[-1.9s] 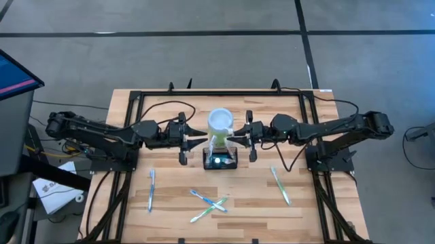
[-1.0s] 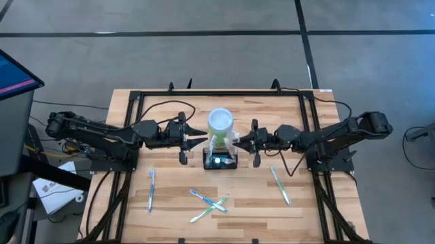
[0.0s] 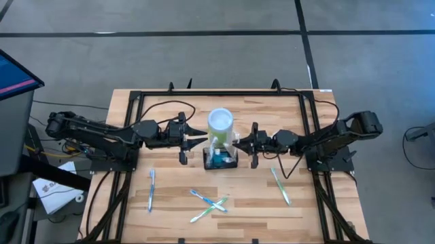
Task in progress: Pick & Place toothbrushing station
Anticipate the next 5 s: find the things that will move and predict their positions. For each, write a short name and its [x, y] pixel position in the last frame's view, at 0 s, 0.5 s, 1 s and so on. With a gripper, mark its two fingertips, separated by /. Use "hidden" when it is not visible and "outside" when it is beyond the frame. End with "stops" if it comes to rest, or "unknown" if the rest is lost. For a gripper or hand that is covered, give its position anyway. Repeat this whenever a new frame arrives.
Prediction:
robot's right gripper: [233, 143]/[233, 142] [230, 148]/[230, 146] [228, 154]/[228, 153] [229, 156]/[229, 154] [229, 157]/[229, 153] [234, 154]/[234, 149] [242, 151]/[243, 146] [255, 144]/[257, 141] [267, 141]/[269, 137] stops

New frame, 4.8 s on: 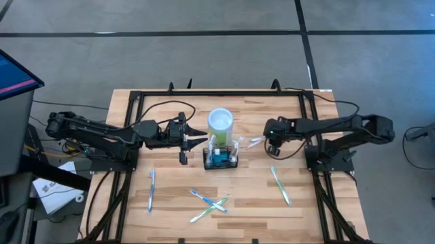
white and orange toothbrush: [264, 140] [261, 141] [259, 140] [258, 140] [257, 138] [257, 133] [257, 125] [258, 116] [254, 116] [244, 127] [234, 138]
robot's left gripper: [208, 134]/[208, 138] [208, 134]/[208, 138] [208, 134]/[208, 138] [208, 134]/[208, 138] [208, 134]/[208, 139] [208, 134]/[208, 139] [208, 134]/[208, 138] [208, 134]/[208, 138] [208, 129]/[208, 133] [210, 124]/[210, 127] [218, 129]/[218, 131]
robot's right gripper: [270, 140]/[271, 136] [268, 140]/[268, 136] [265, 139]/[265, 136] [264, 139]/[265, 132] [266, 140]/[266, 135] [267, 138]/[267, 138] [265, 134]/[265, 134] [267, 121]/[267, 121] [269, 112]/[269, 112] [261, 121]/[261, 121] [250, 131]/[250, 131]

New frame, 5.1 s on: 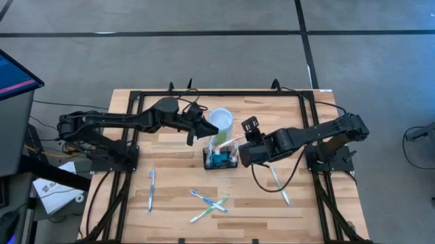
white and orange toothbrush: [232, 140] [226, 142] [220, 143] [219, 144] [218, 143] [216, 145] [215, 146] [214, 145] [214, 144] stops
robot's left gripper: [219, 130]/[218, 133] [219, 136]/[219, 138] [218, 138]/[218, 140] [217, 139]/[217, 141] [217, 142]/[217, 144] stops
robot's right gripper: [247, 133]/[247, 133] [237, 133]/[237, 133] [234, 134]/[234, 134] [233, 134]/[233, 134] [232, 134]/[232, 134] [229, 135]/[229, 135] [225, 135]/[225, 135] [226, 136]/[226, 136] [228, 138]/[228, 138] [225, 134]/[225, 134] [224, 133]/[224, 132]

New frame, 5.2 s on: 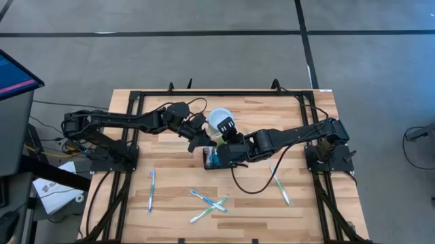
white and orange toothbrush: [214, 141] [213, 136] [211, 130] [201, 129] [208, 136] [210, 142] [211, 146] [216, 152] [217, 154] stops
robot's left gripper: [216, 145]/[216, 145] [217, 138]/[217, 138] [212, 137]/[212, 137] [205, 136]/[205, 136] [212, 142]/[212, 143] [213, 145]/[213, 146] [212, 153]/[212, 154] [218, 157]/[218, 157] stops
robot's right gripper: [224, 134]/[223, 132] [228, 137]/[226, 130] [236, 140]/[236, 135] [243, 133]/[244, 129] [247, 131]/[248, 127] stops

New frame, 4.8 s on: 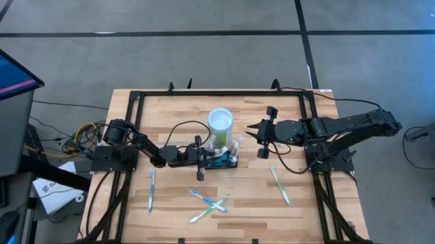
white and orange toothbrush: [217, 155] [219, 156] [221, 159] [223, 164] [225, 169] [226, 169] [227, 169] [227, 170] [225, 170] [221, 167] [219, 164]
robot's left gripper: [220, 155]/[220, 158] [220, 156]/[220, 158] [220, 156]/[220, 160] [220, 157]/[220, 161] [216, 160]/[216, 165] [221, 167]/[221, 172] [226, 169]/[226, 178] [229, 165]/[228, 173] [230, 166]/[229, 172] [229, 169]/[229, 169] [229, 168]/[229, 168]

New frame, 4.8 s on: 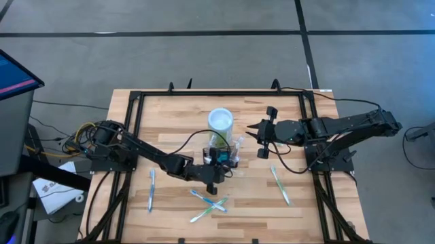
white and orange toothbrush: [219, 165] [219, 162] [219, 160] [219, 157] [215, 153] [215, 152] [216, 152] [219, 157] stops
robot's left gripper: [229, 169]/[229, 169] [231, 167]/[231, 167] [233, 163]/[233, 163] [219, 154]/[219, 154] [212, 150]/[212, 150] [216, 152]/[216, 152] [217, 153]/[217, 153] [219, 157]/[219, 157] stops

